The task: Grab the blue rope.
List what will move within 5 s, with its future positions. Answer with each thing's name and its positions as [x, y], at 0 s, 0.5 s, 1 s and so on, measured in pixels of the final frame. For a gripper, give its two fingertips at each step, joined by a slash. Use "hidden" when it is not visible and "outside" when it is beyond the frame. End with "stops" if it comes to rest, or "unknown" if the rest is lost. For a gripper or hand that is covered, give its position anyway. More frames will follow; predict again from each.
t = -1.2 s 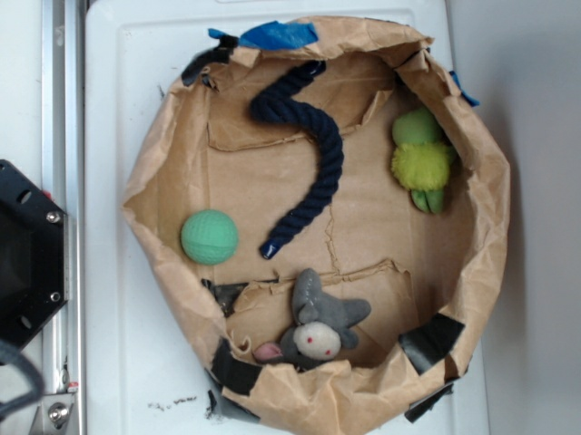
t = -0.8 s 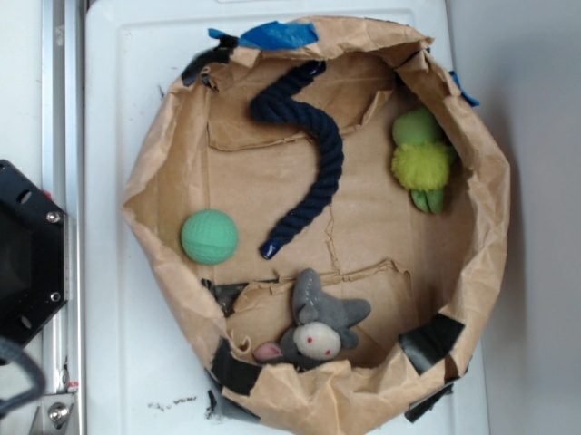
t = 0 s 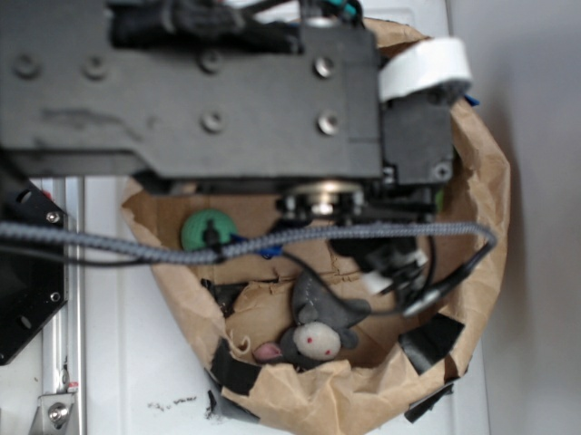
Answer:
dark blue rope: [307, 152] [307, 152] [307, 152] [307, 152] [307, 152] [307, 152] [307, 152] [306, 150] [306, 148] [308, 146] [315, 143]
green ball: [210, 237] [210, 237] [210, 237] [210, 237] [210, 237] [210, 237] [212, 236] [242, 203] [272, 171] [263, 179] [231, 200]
robot's right gripper: [320, 181]/[372, 273] [293, 178]/[369, 230] [300, 183]/[365, 246] [302, 183]/[367, 246] [309, 180]/[376, 229] [314, 176]/[381, 219] [326, 172]/[390, 215] [331, 168]/[376, 207] [341, 174]/[366, 197] [340, 177]/[363, 201] [376, 187]/[396, 224]

